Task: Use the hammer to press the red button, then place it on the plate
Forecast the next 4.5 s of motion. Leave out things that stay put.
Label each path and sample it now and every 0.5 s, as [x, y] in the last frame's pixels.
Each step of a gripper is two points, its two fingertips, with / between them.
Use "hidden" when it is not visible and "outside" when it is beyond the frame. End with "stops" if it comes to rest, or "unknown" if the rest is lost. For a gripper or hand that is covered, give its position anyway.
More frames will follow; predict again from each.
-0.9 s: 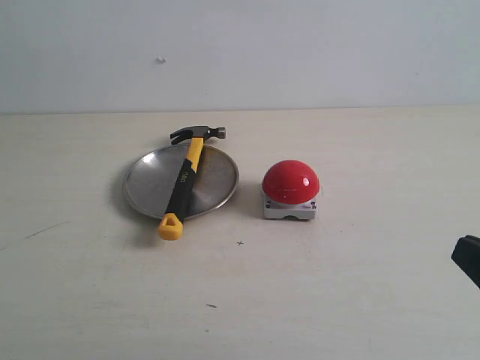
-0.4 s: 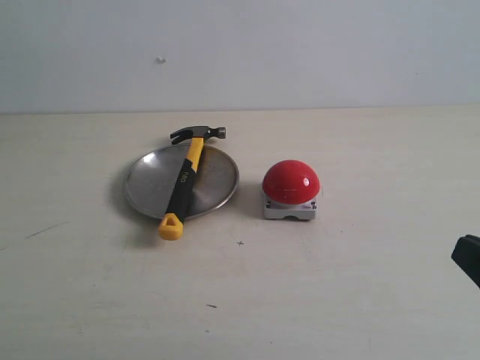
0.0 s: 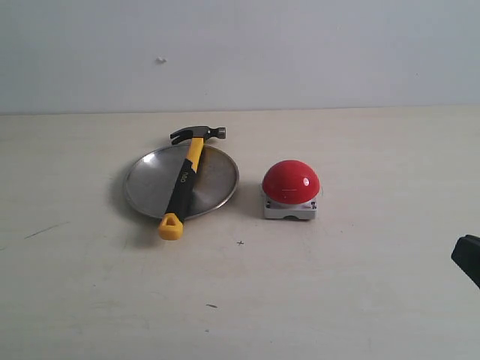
robot's right gripper: [455, 252]/[455, 251] [455, 251]/[455, 251] [455, 251]/[455, 251] [455, 251]/[455, 251] [456, 250]/[456, 250] outside outside outside outside outside

